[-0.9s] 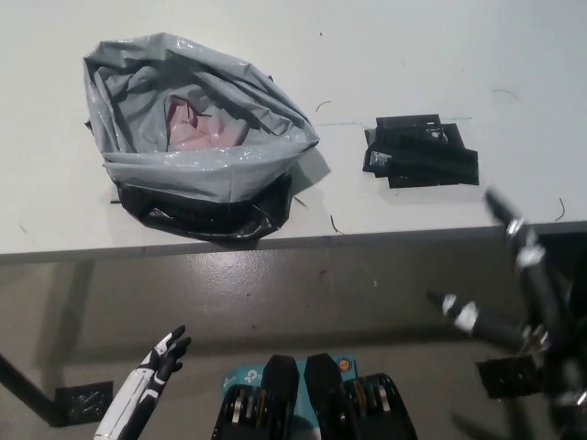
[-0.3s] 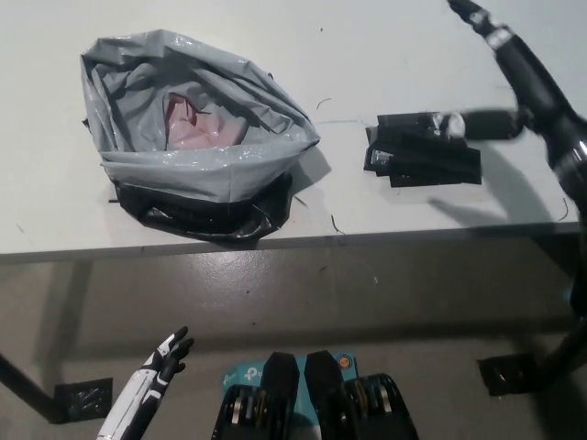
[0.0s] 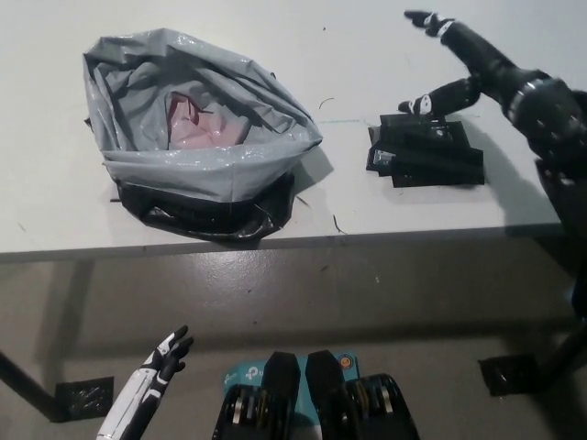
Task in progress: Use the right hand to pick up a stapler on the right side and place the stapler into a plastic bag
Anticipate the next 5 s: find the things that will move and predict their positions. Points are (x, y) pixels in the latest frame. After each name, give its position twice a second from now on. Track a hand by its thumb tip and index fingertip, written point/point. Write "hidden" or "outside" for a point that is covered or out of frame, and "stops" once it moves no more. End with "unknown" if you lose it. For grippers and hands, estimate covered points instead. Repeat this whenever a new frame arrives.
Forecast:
black stapler: (424, 158) (424, 158) (424, 158) (424, 156) (424, 155) (426, 154) (427, 156) (430, 143) (413, 127) (353, 62) (272, 72)
right hand: (399, 107)/(405, 14) (395, 161)/(390, 78) (402, 194)/(383, 125) (403, 178)/(396, 120) (403, 165)/(408, 118) (396, 153)/(417, 118) (399, 142)/(422, 119) (418, 107)/(434, 105) (408, 89)/(423, 95) (340, 21)/(356, 23) (249, 36)/(260, 24)

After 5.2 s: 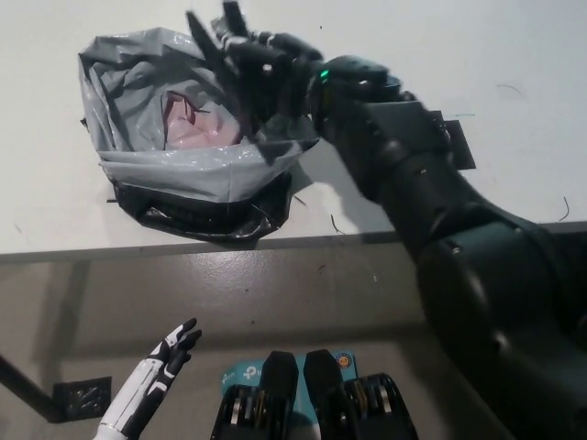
black stapler: (239, 76) (220, 107) (197, 95) (180, 74) (172, 80) (207, 133) stops
left hand: (190, 357)/(195, 320) (196, 345)/(203, 310) (200, 344)/(207, 309) (205, 342)/(214, 307) (211, 339)/(221, 305) (215, 339)/(226, 305) (219, 335)/(230, 301) (218, 337)/(229, 304) (217, 347)/(227, 313) (217, 342)/(225, 311) (207, 330)/(214, 300)
right hand: (212, 42)/(222, 25) (186, 89)/(215, 60) (164, 93)/(187, 47) (157, 83)/(166, 27) (160, 93)/(145, 36) (185, 134)/(146, 44) (211, 147)/(187, 60) (275, 0)/(304, 0) (306, 50)/(347, 0) (386, 211)/(427, 97) (415, 313)/(476, 204)

